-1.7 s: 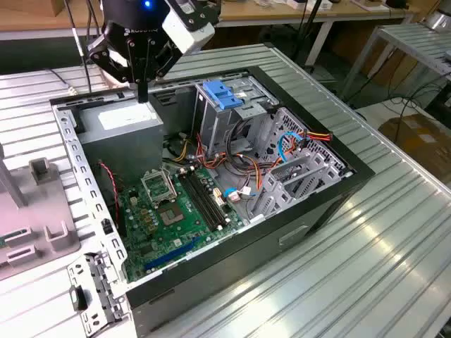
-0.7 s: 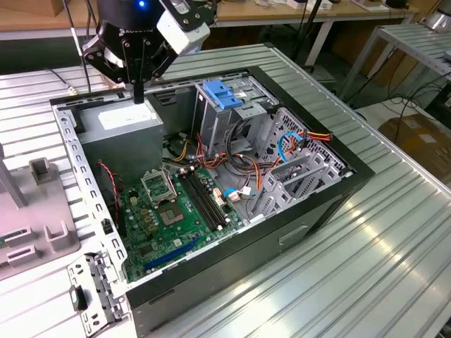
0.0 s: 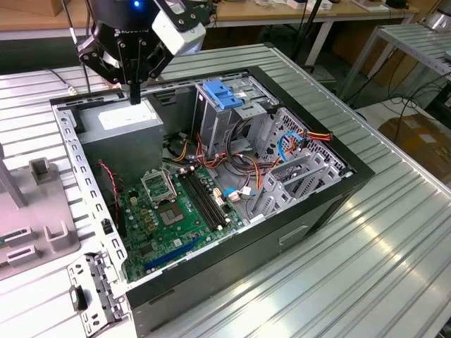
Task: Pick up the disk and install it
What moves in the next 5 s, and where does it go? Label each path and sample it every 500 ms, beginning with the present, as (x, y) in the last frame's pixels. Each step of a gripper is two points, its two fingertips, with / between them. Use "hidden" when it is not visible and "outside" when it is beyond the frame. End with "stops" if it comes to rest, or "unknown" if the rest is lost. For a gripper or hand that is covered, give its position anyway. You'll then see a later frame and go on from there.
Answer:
gripper: (136, 101)/(136, 101) (133, 101)/(133, 102) (131, 102)/(130, 102) (130, 102)/(129, 102) (129, 102)/(128, 103) (126, 103)/(125, 103) (124, 103)/(124, 104) (122, 104)/(122, 104) (120, 104)/(119, 104) (117, 105)/(116, 105) (115, 105)/(114, 105)

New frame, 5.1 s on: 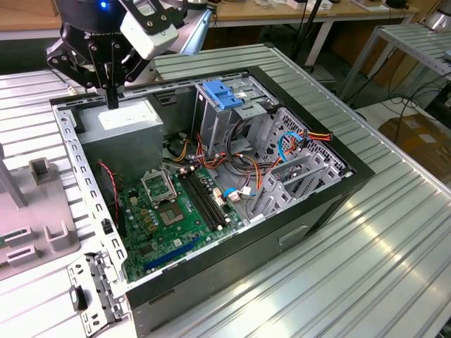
gripper: (114, 106)/(114, 106) (112, 106)/(111, 106) (109, 107)/(108, 107) (106, 107)/(106, 107) (104, 108)/(104, 108) (102, 108)/(102, 108) (99, 109)/(98, 109) (96, 109)/(95, 109) (93, 110)/(92, 110) (90, 111)/(90, 111) (87, 111)/(86, 111)

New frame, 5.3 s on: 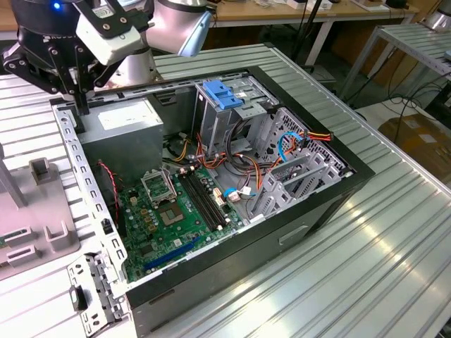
gripper: (85, 112)/(85, 112) (82, 112)/(82, 112) (79, 113)/(78, 113) (75, 114)/(75, 114) (72, 114)/(71, 114) (69, 115)/(68, 115) (65, 116)/(65, 116) (63, 116)/(62, 116) (59, 117)/(59, 117) (56, 118)/(55, 118) (53, 118)/(53, 118)

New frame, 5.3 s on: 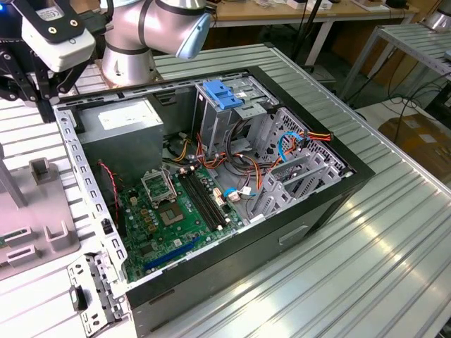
gripper: (51, 119)/(51, 119) (49, 119)/(49, 119) (46, 120)/(46, 120) (45, 120)/(44, 120) (44, 120)/(43, 120) (43, 121)/(42, 121) (42, 121)/(42, 121) stops

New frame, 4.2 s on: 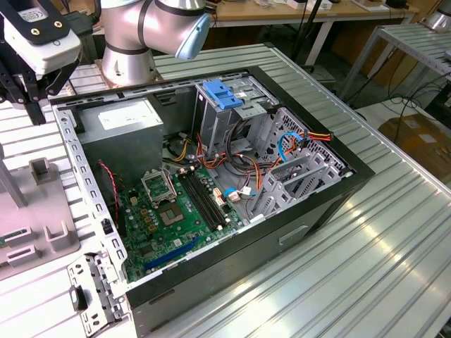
gripper: (41, 121)/(40, 121) (40, 121)/(39, 121) (38, 122)/(38, 122) (36, 122)/(35, 122) (33, 123)/(32, 123) (29, 124)/(29, 124) (27, 124)/(27, 124) (25, 124)/(25, 124) (22, 125)/(22, 125) (20, 126)/(19, 126) (18, 126)/(17, 126)

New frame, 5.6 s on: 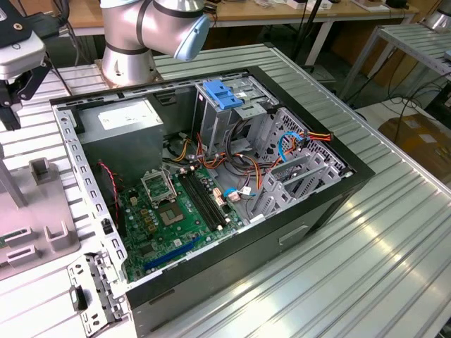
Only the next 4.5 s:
gripper: (16, 127)/(15, 127) (14, 127)/(14, 127) (13, 127)/(12, 127) (11, 128)/(10, 128) (9, 128)/(9, 128) (8, 128)/(7, 128) (7, 128)/(7, 129) stops

